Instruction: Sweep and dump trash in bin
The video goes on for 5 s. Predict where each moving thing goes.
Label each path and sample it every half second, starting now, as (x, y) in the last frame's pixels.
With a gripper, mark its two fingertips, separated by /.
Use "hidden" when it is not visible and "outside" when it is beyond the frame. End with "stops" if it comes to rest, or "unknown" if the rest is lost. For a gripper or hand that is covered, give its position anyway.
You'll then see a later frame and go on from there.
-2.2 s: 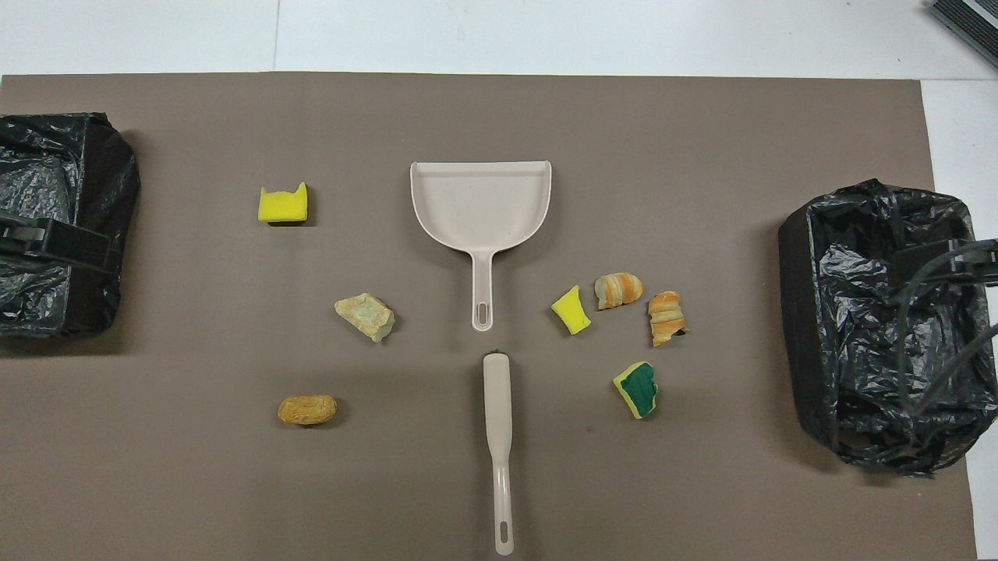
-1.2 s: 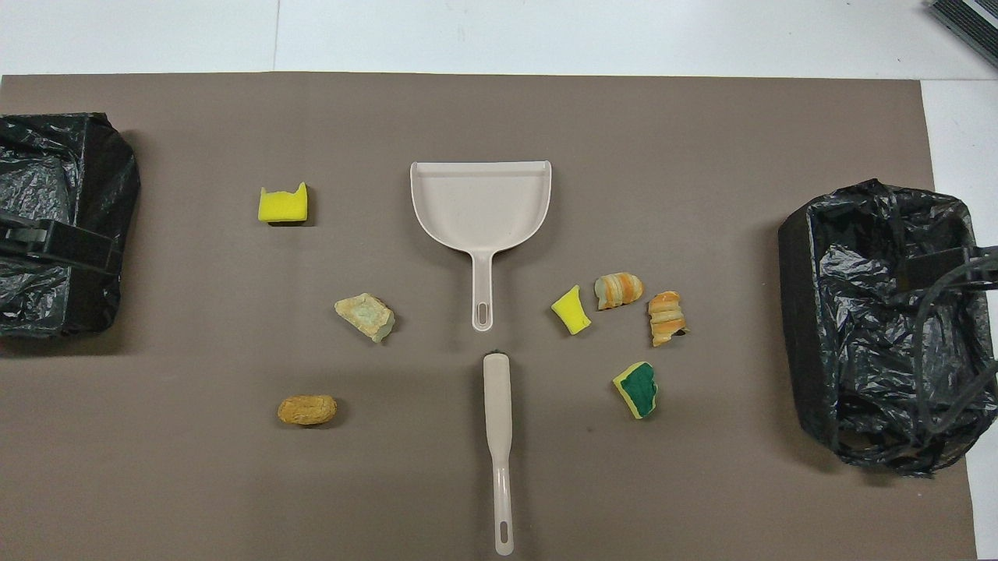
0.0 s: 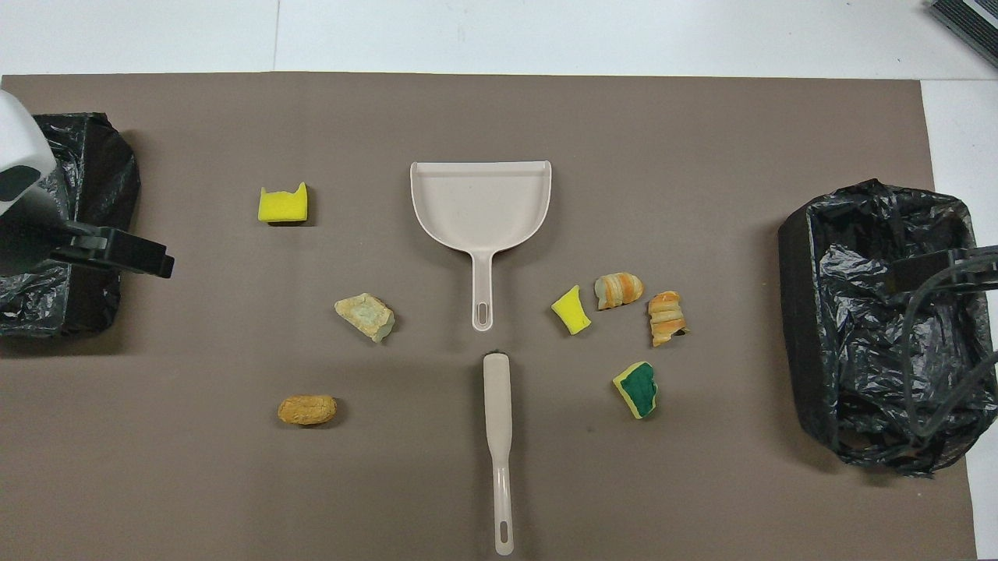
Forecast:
beige hand brush: (499, 446) (499, 446) (499, 446) (499, 446) (499, 446) (499, 446) (504, 446) (498, 439) (459, 422) (390, 384) (280, 320)
robot's left gripper: (206, 270)/(129, 258) (311, 296)/(238, 285) (405, 379)/(337, 363) (499, 450)/(438, 433) (532, 496)/(472, 481) (533, 498)/(477, 485) (523, 495)/(483, 487) (506, 487)/(489, 483) (461, 475)/(442, 472) (347, 399)/(327, 401) (224, 336)/(204, 335)
robot's right gripper: (982, 283)/(892, 286) (982, 285)/(892, 288) (982, 286)/(892, 289) (980, 287)/(891, 290) (980, 287)/(890, 290) (980, 293)/(891, 296) (981, 293)/(892, 296) (945, 292)/(859, 298) (811, 264)/(733, 266) (641, 258)/(574, 254) (533, 288)/(472, 283)

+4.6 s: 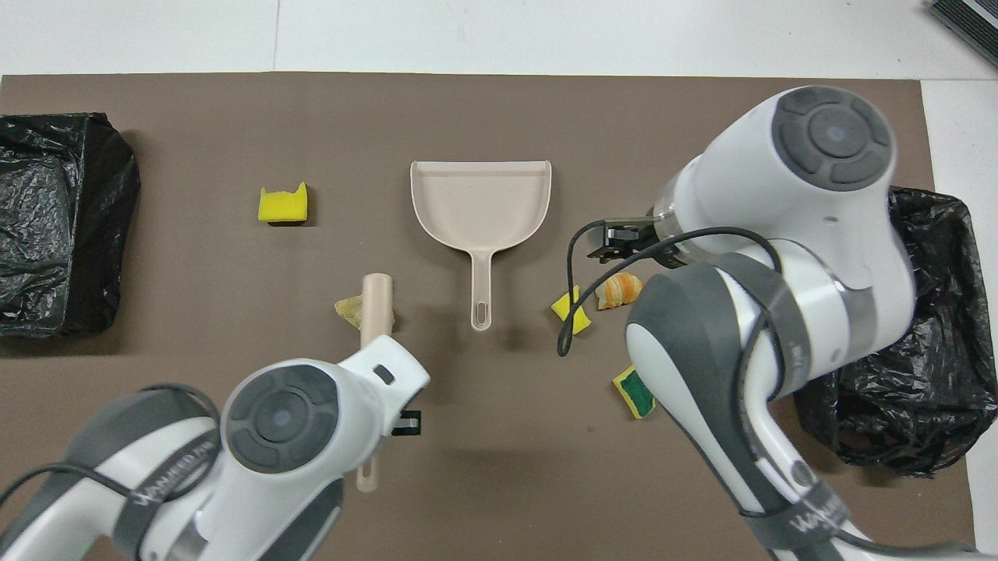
beige dustpan: (480, 218) (480, 218) (480, 218) (473, 213) (499, 233) (529, 272) (521, 307) (516, 315) stops
beige hand brush: (373, 374) (252, 303) (195, 265) (180, 248) (204, 243) (251, 256) (301, 298) (315, 316) (286, 318) (267, 366) (268, 399)
notched yellow sponge piece: (284, 204) (284, 204) (284, 204) (284, 204) (292, 208) (320, 221) (380, 253) (416, 276) stops
pale bread chunk: (365, 316) (365, 316) (365, 316) (365, 316) (365, 316) (365, 316) (374, 320) (393, 329) stops
robot's left gripper: (320, 383)/(300, 385) (207, 328)/(187, 327) (185, 307)/(167, 306) (183, 302)/(165, 301) (188, 278)/(171, 277) (235, 299)/(220, 292) (272, 342)/(260, 332) (282, 356)/(270, 344) (268, 371)/(250, 367) (287, 396)/(270, 406) (310, 411)/(298, 427)
robot's right gripper: (617, 263)/(552, 259) (520, 294)/(460, 291) (509, 290)/(456, 290) (494, 288)/(475, 289) (558, 271)/(540, 282) (632, 293)/(626, 314) (618, 312)/(614, 333) (608, 319)/(604, 339) stops

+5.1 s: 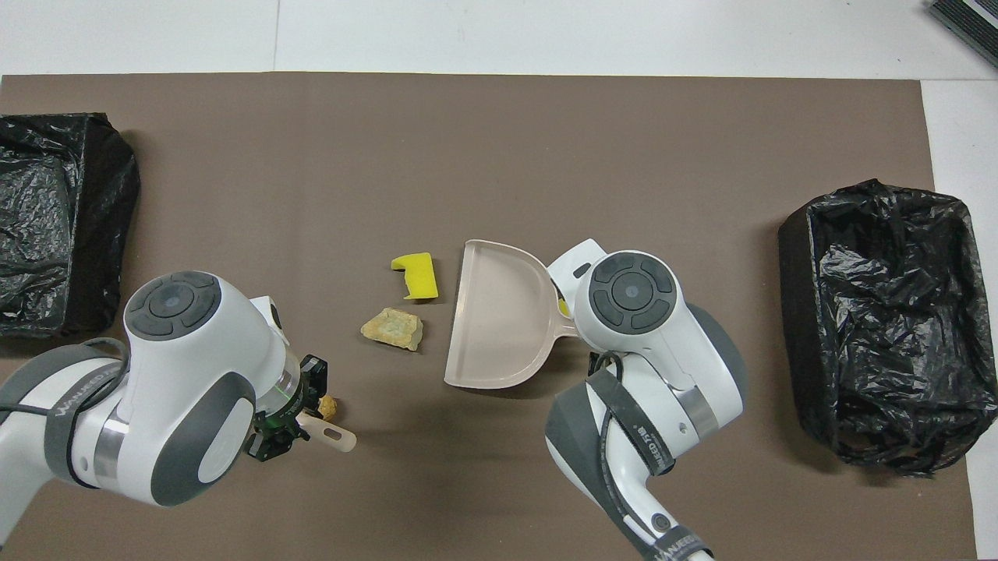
beige hand brush: (268, 402) (294, 418) (317, 410) (323, 380) (314, 389) (338, 388) (400, 383) (429, 382) (404, 354) (345, 305) (386, 323)
notched yellow sponge piece: (416, 276) (416, 276) (416, 276) (416, 276) (416, 276) (416, 276) (424, 267) (429, 267) (432, 268) (432, 268) (441, 272)
pale bread chunk: (393, 329) (393, 329) (393, 329) (393, 329) (393, 329) (394, 327) (435, 309) (486, 308) (521, 310) stops
golden brown nugget: (307, 410) hidden hidden (342, 356) (343, 360) (368, 352) (435, 355) (462, 356) (455, 349) (426, 336) (429, 337)
robot's left gripper: (312, 412)/(301, 429) (351, 443)/(342, 459) (361, 427)/(351, 443) (365, 374)/(354, 390) (352, 420)/(339, 433) (371, 422)/(355, 429) (407, 427)/(391, 427) (443, 435)/(426, 430) (369, 388)/(351, 385) (339, 349)/(323, 346) (395, 379)/(380, 374)

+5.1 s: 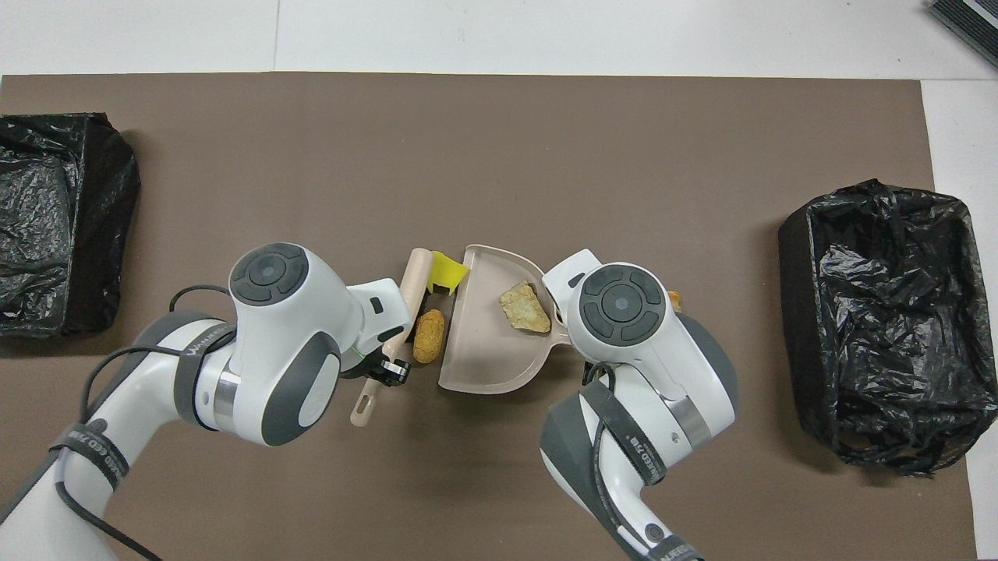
beige dustpan: (507, 323) (508, 323) (510, 323) (514, 322) (528, 314) (611, 266) (769, 271) (921, 310) (947, 304) (949, 297) (957, 300)
beige hand brush: (398, 329) (445, 356) (449, 352) (408, 319) (336, 287) (327, 296) (393, 357) (449, 418) (450, 429) stops
notched yellow sponge piece: (444, 273) (496, 376) (482, 379) (484, 378) (500, 371) (588, 327) (753, 331) (918, 374) (912, 375) (863, 372) (865, 369)
pale bread chunk: (526, 309) (526, 309) (526, 309) (531, 308) (546, 299) (627, 252) (773, 253) (925, 285) (917, 284) (844, 291) (847, 293)
golden brown nugget: (429, 337) (468, 372) (489, 365) (494, 366) (508, 358) (580, 318) (730, 325) (892, 364) (901, 351) (855, 339) (847, 340)
robot's left gripper: (417, 392)/(402, 387) (444, 409)/(429, 403) (443, 400)/(427, 395) (397, 367)/(380, 364) (333, 334)/(314, 338) (338, 343)/(320, 346) (414, 400)/(396, 403) (469, 470)/(451, 472) (462, 474)/(446, 475) (463, 475)/(437, 478) (443, 431)/(379, 442)
robot's right gripper: (597, 330)/(593, 350) (598, 331)/(594, 350) (598, 331)/(594, 350) (605, 326)/(602, 345) (626, 307)/(624, 327) (710, 272)/(708, 292) (863, 278)/(864, 299) outside outside outside outside

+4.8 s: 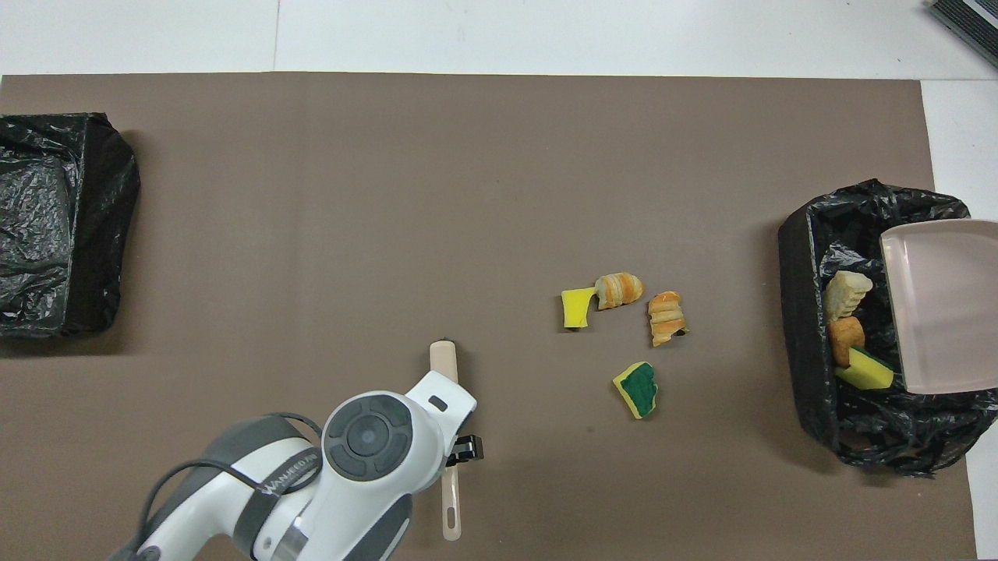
beige dustpan: (973, 305) (923, 289) (765, 224) (612, 173) (502, 178) (475, 193) (460, 203) stops
robot's left gripper: (461, 453)/(402, 463) (373, 370)/(304, 378) (250, 301)/(176, 307) (154, 275)/(71, 273) (149, 273)/(65, 268) (138, 273)/(53, 269) (117, 274)/(28, 271) (113, 272)/(23, 268) (151, 254)/(65, 247) (206, 227)/(130, 219) (225, 213)/(154, 205)
robot's right gripper: outside outside (871, 293)/(846, 311) (640, 259)/(616, 264) (512, 269)/(491, 271) (476, 275)/(456, 276) (476, 274)/(456, 275) (481, 272)/(446, 274) (476, 324)/(413, 324) (474, 458)/(413, 465) (477, 500)/(422, 507)

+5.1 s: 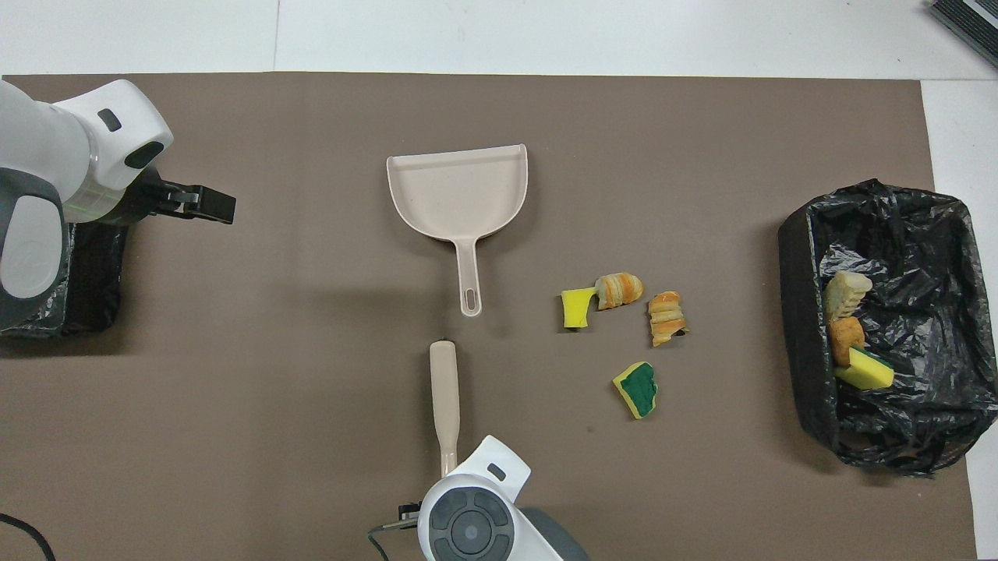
beige dustpan: (460, 203) (460, 203) (460, 203) (460, 203) (460, 203) (460, 203) (460, 203) (460, 203) (446, 190) (431, 201) (428, 250)
beige hand brush: (446, 433) (444, 432) (441, 430) (501, 427) (616, 381) (718, 345) (717, 362) (674, 370) (678, 391) (683, 421) (662, 418)
torn striped croissant piece: (666, 318) (666, 318) (666, 318) (666, 318) (666, 318) (666, 318) (666, 318) (638, 318) (628, 319) stops
robot's left gripper: (225, 212)/(154, 205) (222, 212)/(151, 203) (222, 213)/(151, 203) (223, 213)/(153, 203) (255, 221)/(187, 209) (405, 239)/(343, 232) (488, 258)/(431, 260) (498, 270)/(444, 273) (472, 274)/(453, 273) (368, 255)/(350, 244) (338, 285)/(330, 266)
robot's right gripper: (475, 499)/(425, 505) (467, 487)/(424, 492) (452, 481)/(435, 483) (506, 486)/(487, 487) (629, 447)/(609, 447) (740, 407)/(720, 407) (735, 418)/(717, 418) (684, 421)/(668, 421) (683, 430)/(666, 430) (694, 491)/(675, 488) (661, 472)/(644, 469)

